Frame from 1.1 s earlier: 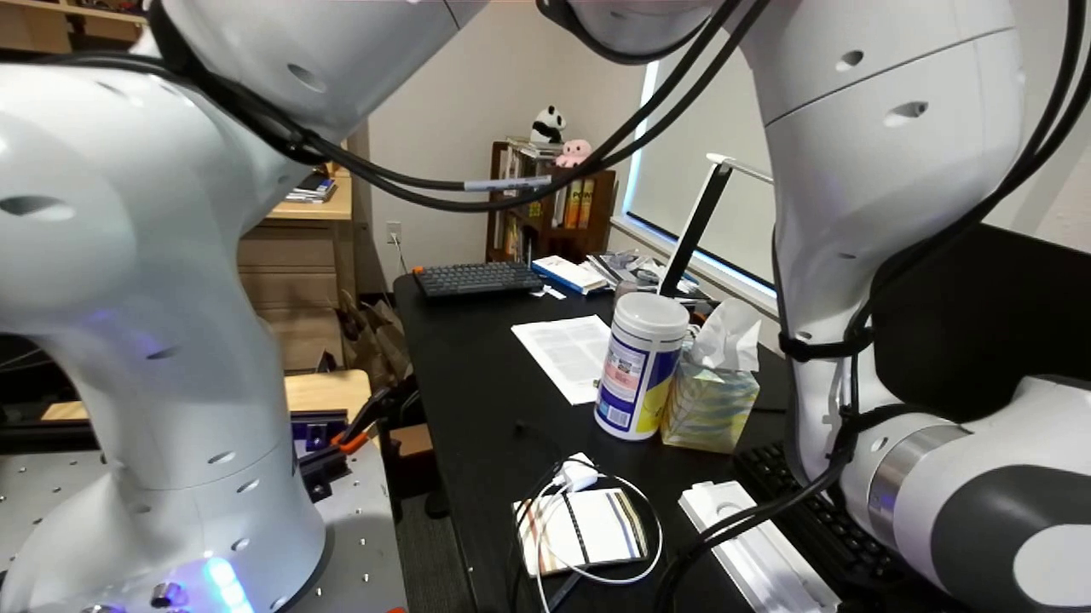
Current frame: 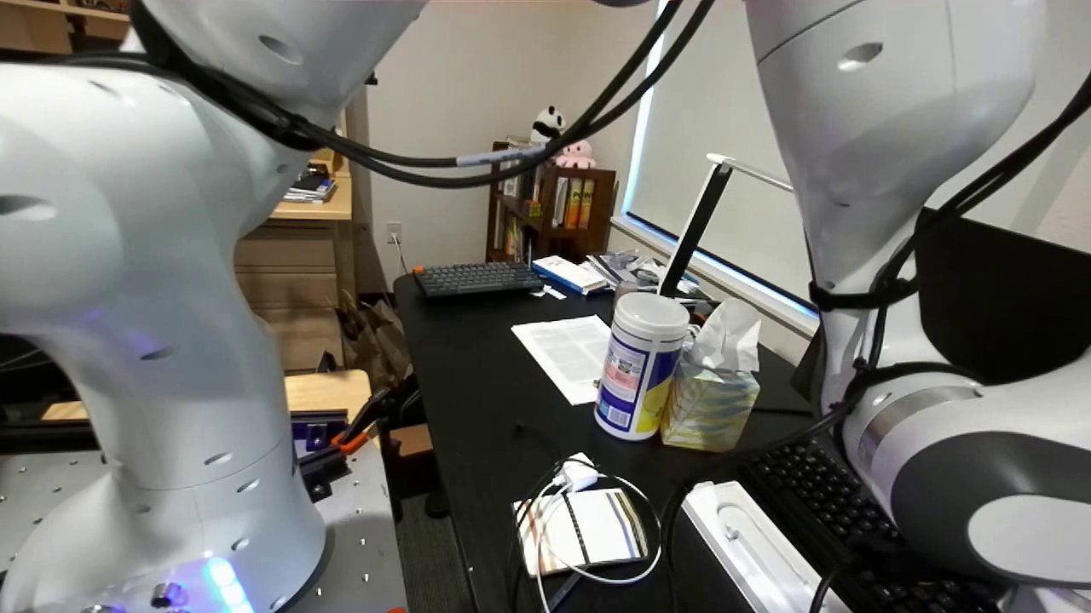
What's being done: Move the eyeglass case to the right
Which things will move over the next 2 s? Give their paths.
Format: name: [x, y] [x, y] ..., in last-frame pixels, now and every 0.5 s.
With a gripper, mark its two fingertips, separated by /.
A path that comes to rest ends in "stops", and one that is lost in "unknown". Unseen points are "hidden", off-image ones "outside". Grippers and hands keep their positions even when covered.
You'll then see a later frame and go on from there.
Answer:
gripper: outside outside [866, 548]/[903, 508] [813, 487]/[846, 449] [791, 469]/[785, 421]

